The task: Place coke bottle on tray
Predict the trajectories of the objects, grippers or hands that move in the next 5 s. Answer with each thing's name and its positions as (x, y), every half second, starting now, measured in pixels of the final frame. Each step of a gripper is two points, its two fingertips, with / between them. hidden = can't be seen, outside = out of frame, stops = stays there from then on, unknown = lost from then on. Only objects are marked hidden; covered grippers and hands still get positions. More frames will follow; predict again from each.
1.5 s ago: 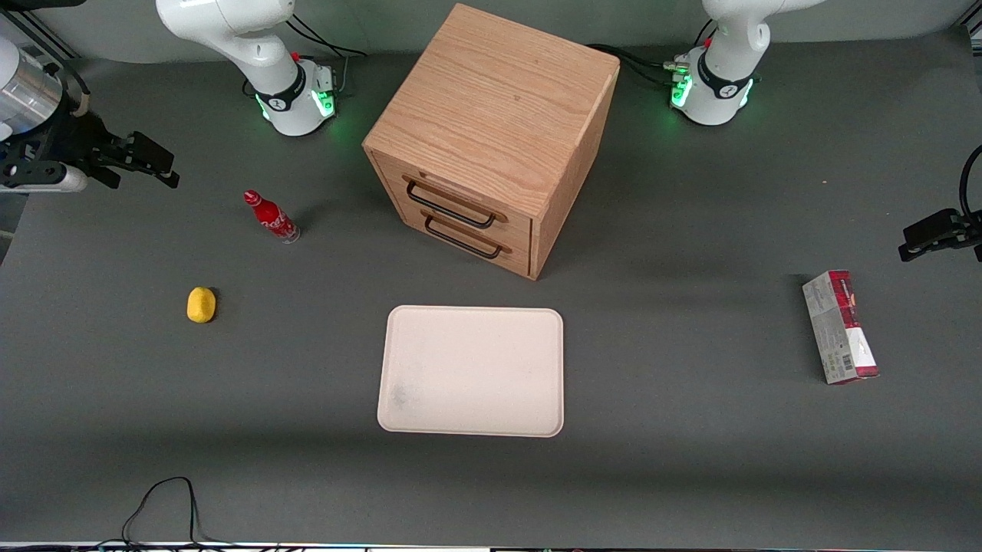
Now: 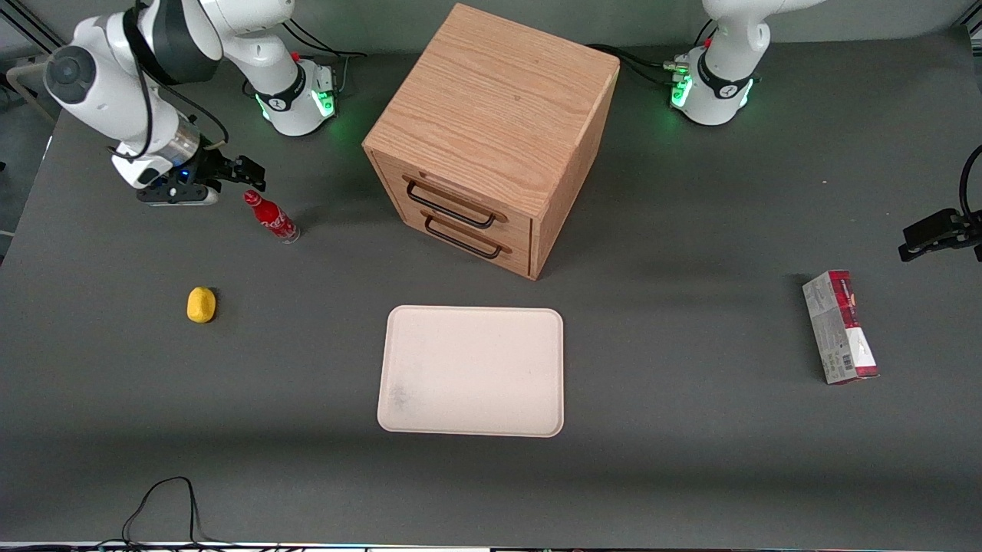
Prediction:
red coke bottle: (273, 218) (273, 218) (273, 218) (276, 219) (277, 224) (258, 238) (258, 270) (324, 319) (387, 374) (401, 389) (403, 395)
left gripper: (261, 169)/(262, 187) (266, 174)/(266, 192) (271, 180)/(271, 198) (272, 185)/(270, 200) (268, 189)/(266, 203) (248, 200)/(246, 215) (246, 227)/(244, 245) (313, 279)/(312, 297) (390, 342)/(387, 360) (387, 342)/(385, 363) (363, 328)/(364, 351)

